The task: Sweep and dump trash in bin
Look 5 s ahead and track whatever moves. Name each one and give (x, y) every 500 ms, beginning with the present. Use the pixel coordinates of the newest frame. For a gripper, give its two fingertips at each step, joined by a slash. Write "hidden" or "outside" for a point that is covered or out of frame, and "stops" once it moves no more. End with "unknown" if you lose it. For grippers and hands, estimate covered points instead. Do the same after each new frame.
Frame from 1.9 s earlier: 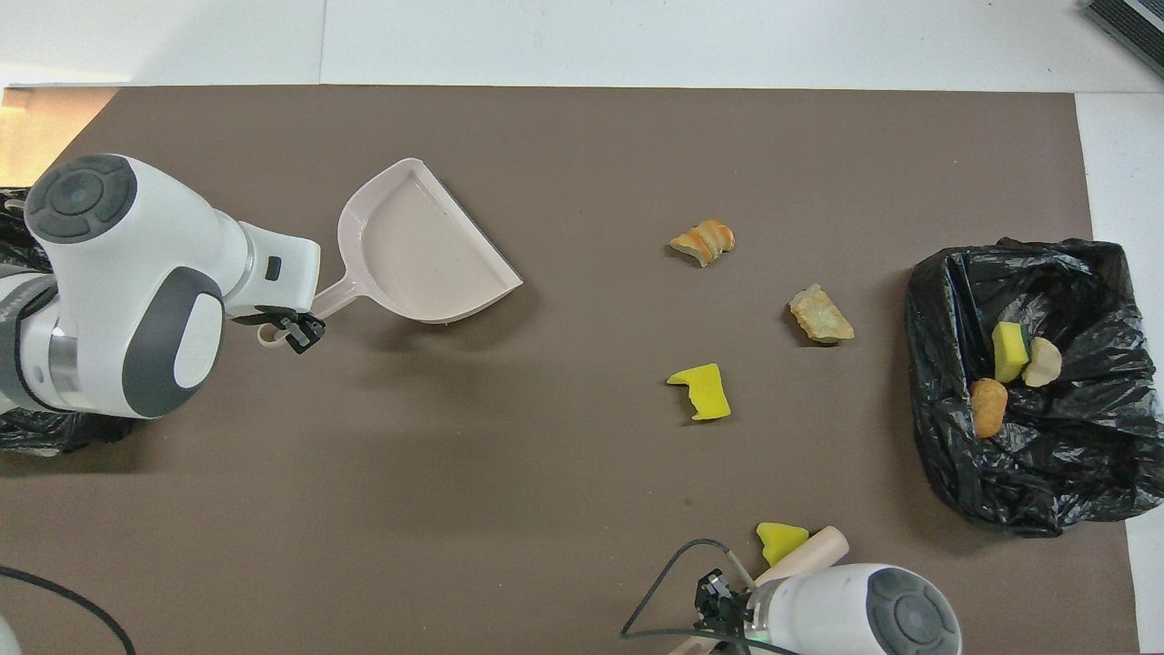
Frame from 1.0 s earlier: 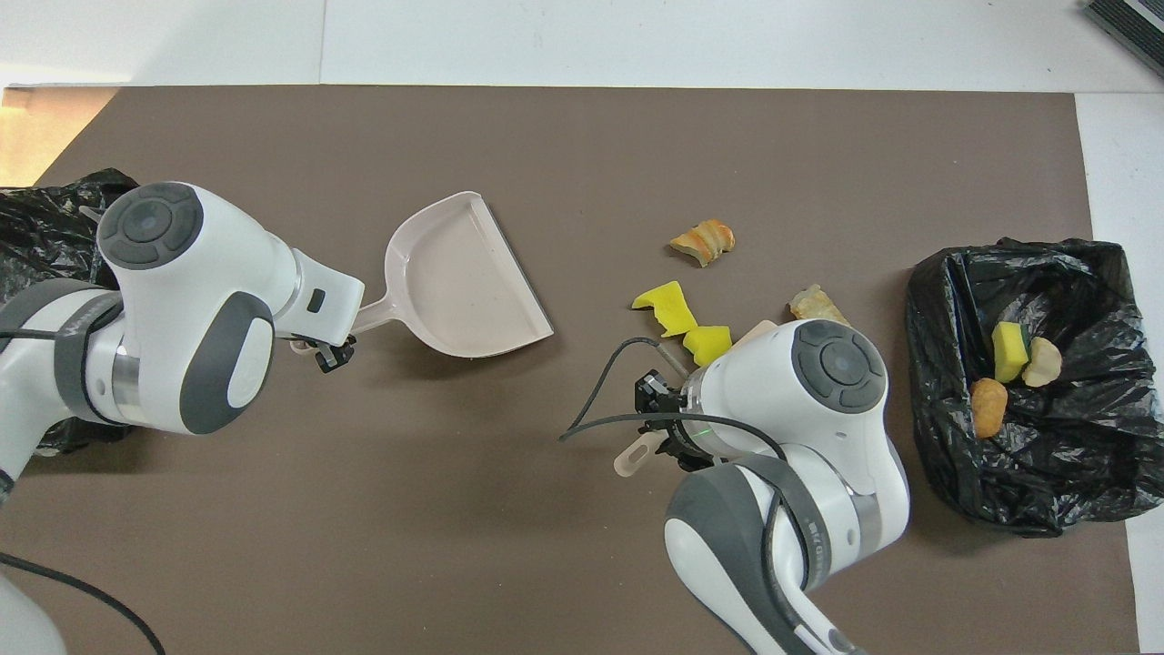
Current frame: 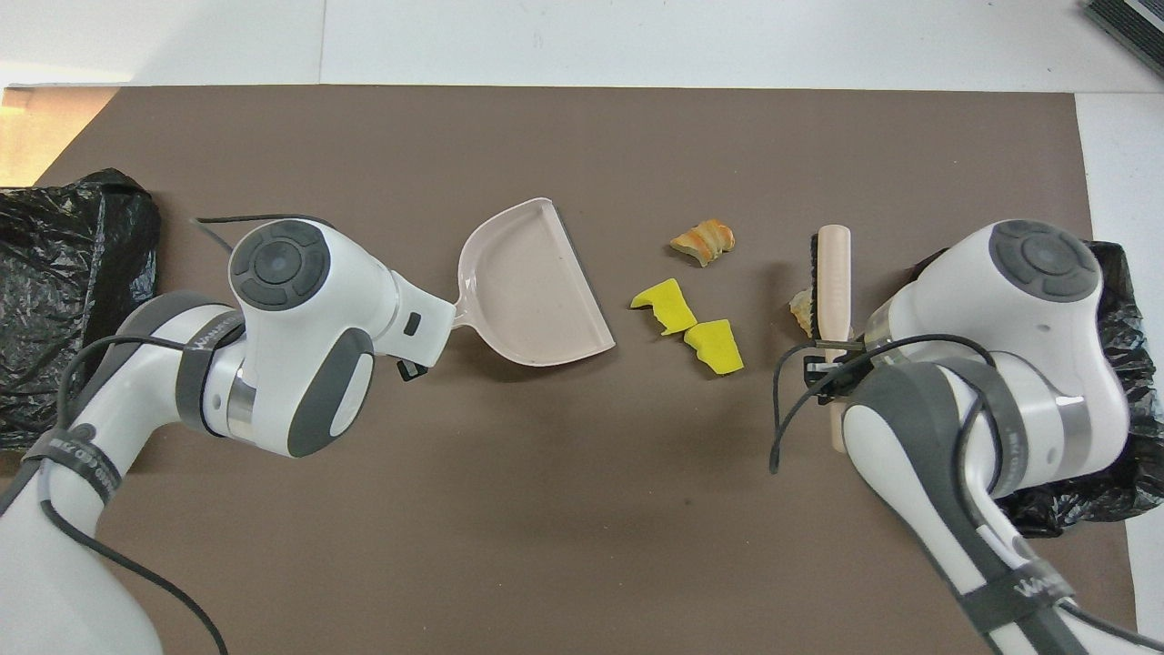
beige dustpan: (518, 289) (550, 308) (560, 318) (571, 328) (576, 334) (574, 323) (568, 314) (567, 313) (567, 313) (565, 312) (558, 301)
beige hand brush: (835, 333) (878, 361) (822, 371) (724, 388) (666, 408) (691, 368) (743, 294) (773, 262) (719, 296) (654, 337) (647, 343)
yellow sponge piece: (666, 304) (666, 304) (666, 304) (624, 307) (578, 305) (564, 294) (556, 286) (555, 286) (553, 286) (551, 285) (548, 274)
yellow sponge piece: (715, 346) (715, 346) (715, 346) (656, 364) (602, 379) (592, 370) (586, 361) (586, 360) (576, 358) (565, 354) (551, 339)
pale tan food scrap: (820, 317) (816, 316) (771, 314) (679, 325) (621, 337) (618, 327) (614, 317) (613, 317) (599, 316) (584, 314) (579, 306)
orange striped food scrap: (702, 242) (702, 242) (702, 242) (702, 242) (702, 242) (702, 242) (702, 242) (699, 244) (659, 282) (614, 324) (599, 332)
robot's left gripper: (419, 342)/(410, 321) (451, 361)/(442, 340) (460, 367)/(452, 346) (477, 377)/(469, 356) (481, 380)/(474, 358) (479, 372)/(471, 352) (471, 369)/(462, 348) stops
robot's right gripper: (842, 398)/(821, 396) (904, 421)/(883, 420) (866, 430)/(846, 432) (760, 441)/(741, 445) (692, 473)/(673, 476) (717, 433)/(698, 438) (778, 341)/(759, 348) (816, 300)/(799, 309) (744, 340)/(728, 347) (664, 397)/(645, 398) (630, 434)/(610, 433)

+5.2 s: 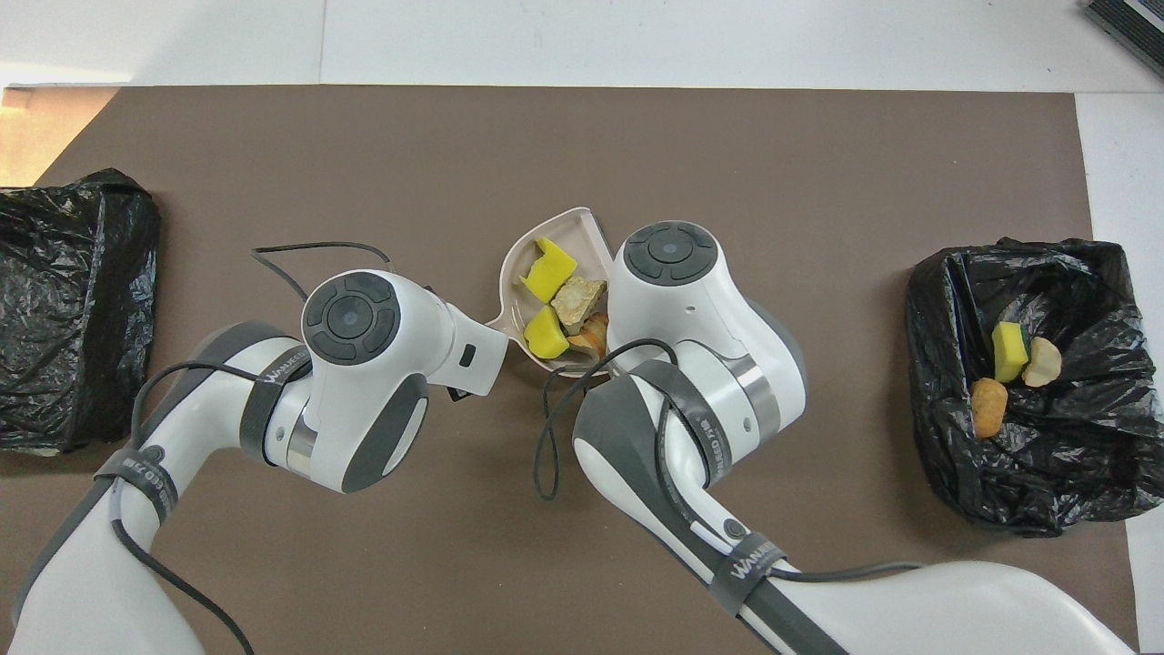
beige dustpan: (555, 297) (534, 284) (451, 249) (324, 227) (173, 255) (28, 315) (13, 312) (4, 300) hidden hidden hidden
beige hand brush: (644, 346) (630, 396) (549, 483) (515, 555) (534, 560) (545, 558) stops
yellow sponge piece: (547, 269) (527, 254) (439, 218) (315, 194) (165, 218) (14, 271) (4, 271) hidden hidden (4, 253) (4, 253)
yellow sponge piece: (546, 333) (526, 326) (437, 293) (310, 274) (226, 275) hidden hidden hidden hidden hidden hidden
pale tan food scrap: (577, 302) (563, 297) (477, 263) (355, 241) (199, 272) (35, 336) (17, 331) (5, 336) (6, 324) (8, 319) (9, 313)
orange striped food scrap: (593, 335) (584, 326) (501, 296) (379, 279) (220, 316) (49, 387) (23, 381) (2, 380) (2, 366) hidden hidden
robot's left gripper: (463, 356)/(454, 335) (436, 338)/(428, 318) (341, 306)/(333, 284) (194, 280)/(186, 257) (2, 301)/outside outside outside outside outside outside outside
robot's right gripper: (653, 430)/(633, 430) (666, 492)/(642, 493) (561, 578)/(537, 579) (518, 641)/(497, 640) (564, 645)/(543, 646) (562, 637)/(542, 638) (555, 634)/(535, 635) (556, 633)/(537, 634) (564, 618)/(516, 616) (672, 577)/(591, 563) (877, 479)/(783, 461)

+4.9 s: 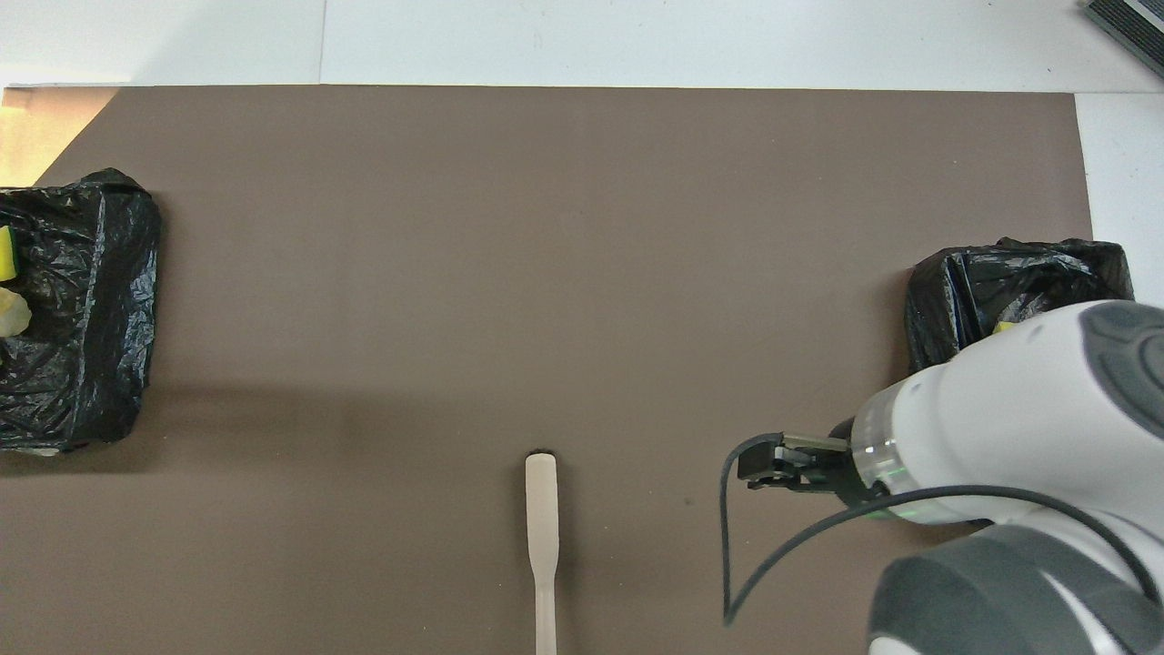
beige dustpan: hidden (60, 258) (207, 251) (329, 241) (463, 226) (557, 274) stops
robot's left gripper: outside outside (61, 303)/(49, 277) (242, 321)/(221, 305) (454, 318)/(431, 314) (568, 371)/(545, 371) (544, 341)/(481, 347) (430, 265)/(357, 275) (311, 242)/(233, 242) (172, 292)/(88, 280) (145, 339)/(55, 323)
robot's right gripper: (851, 495)/(758, 477) (938, 414)/(834, 396) (952, 385)/(848, 370) (999, 339)/(895, 327) (1028, 332)/(922, 318) (1067, 342)/(957, 330) (1077, 365)/(967, 353) (1074, 360)/(964, 348) (1078, 360)/(968, 347) (1066, 361)/(958, 348) (1068, 361)/(960, 347)

